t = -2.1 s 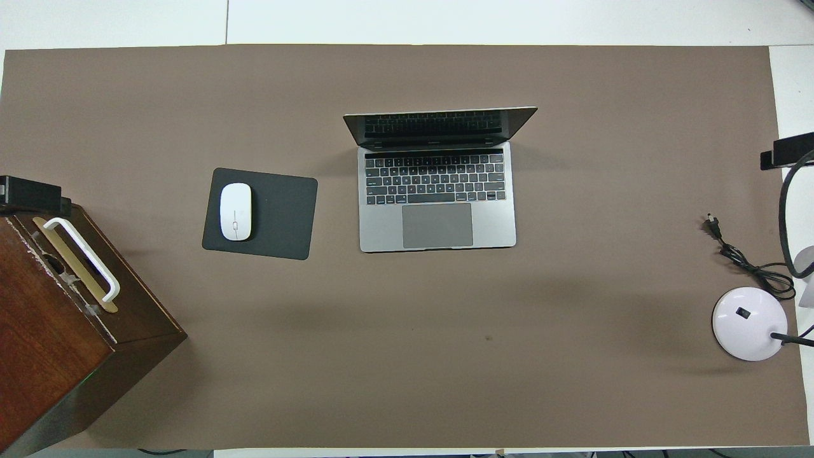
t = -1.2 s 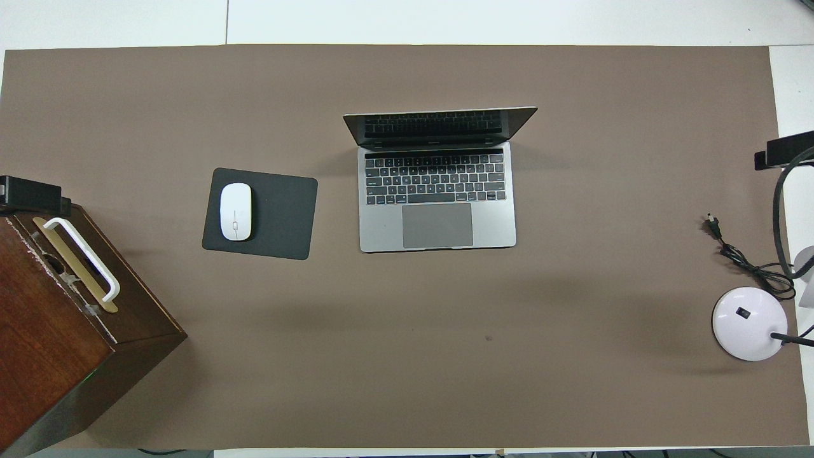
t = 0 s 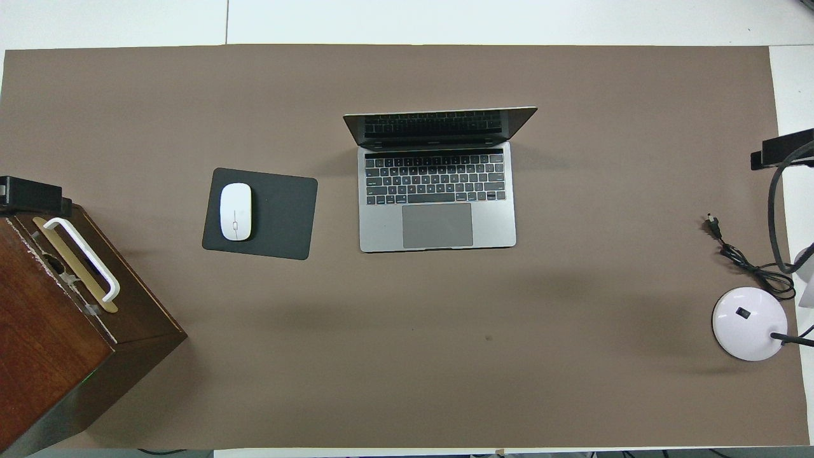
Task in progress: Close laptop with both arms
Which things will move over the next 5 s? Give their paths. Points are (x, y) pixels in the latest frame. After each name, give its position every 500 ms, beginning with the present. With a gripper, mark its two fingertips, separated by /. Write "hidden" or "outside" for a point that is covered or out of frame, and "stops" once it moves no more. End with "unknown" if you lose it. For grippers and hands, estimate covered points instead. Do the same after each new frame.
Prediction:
robot's left gripper: (61, 207)/outside (58, 209)/(8, 213) (38, 211)/(37, 211) (68, 190)/(68, 190) (151, 184)/(150, 184) (230, 201)/(229, 201) (284, 219)/(284, 219) (321, 223)/(321, 223) (348, 226)/(347, 226) (359, 227)/(359, 227) (360, 230)/(360, 229)
robot's right gripper: outside/(755, 160) outside/(755, 160) outside/(754, 158) outside/(751, 152) (805, 143)/(736, 133) (666, 106)/(601, 86) (579, 69)/(514, 69) (528, 82)/(467, 77) (513, 80)/(469, 75) (491, 71)/(490, 71) (477, 71)/(477, 71)

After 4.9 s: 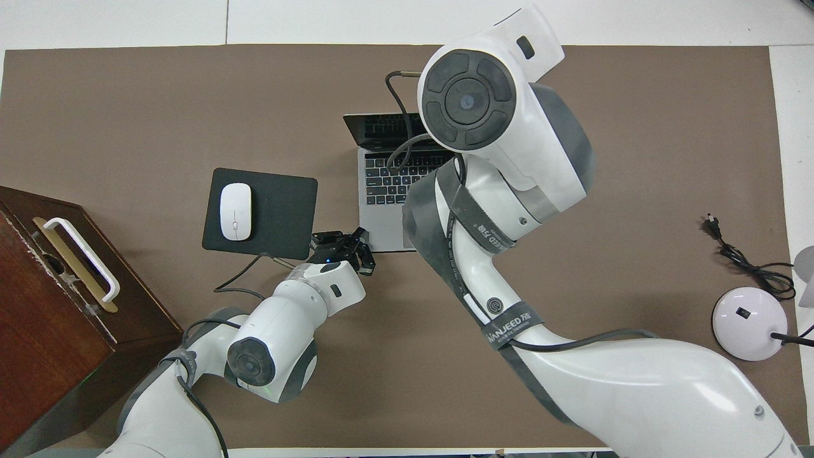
robot's right gripper: (479, 70)/(479, 70) (467, 73)/(466, 73) (460, 71)/(459, 71) (459, 62)/(459, 62) (455, 64)/(455, 64) (449, 64)/(448, 64) (448, 73)/(447, 73) (444, 101)/(443, 101) (435, 121)/(435, 121) (432, 129)/(432, 129) (432, 136)/(431, 136)

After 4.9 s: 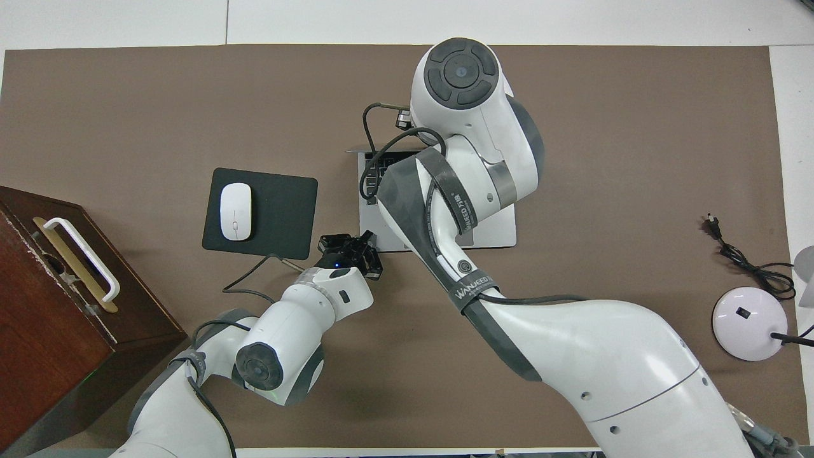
robot's right gripper: (432, 136)/(432, 136) (432, 140)/(432, 140) (430, 153)/(429, 153) (431, 167)/(431, 167) (433, 173)/(433, 173) (434, 174)/(433, 174) (433, 174)/(433, 174) (436, 177)/(435, 177) (459, 164)/(459, 164) (516, 143)/(515, 143) (548, 126)/(547, 126)

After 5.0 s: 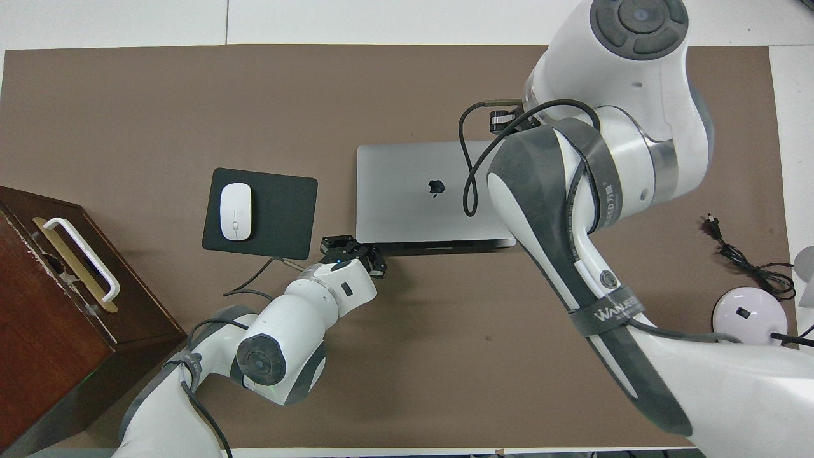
robot's left gripper: (371, 234)/(370, 234) (365, 245)/(365, 245) (359, 255)/(358, 255) (322, 255)/(321, 255) (267, 225)/(267, 225) (171, 210)/(171, 210) (92, 199)/(89, 199) (62, 188)/outside (48, 202)/outside (45, 205)/outside (57, 206)/outside
robot's right gripper: (549, 126)/(548, 126) (678, 120)/(677, 120) (779, 120)/(732, 127) outside/(793, 146) outside/(751, 151) outside/(756, 160) outside/(753, 160) outside/(762, 164) outside/(753, 166) outside/(747, 163) outside/(745, 162)

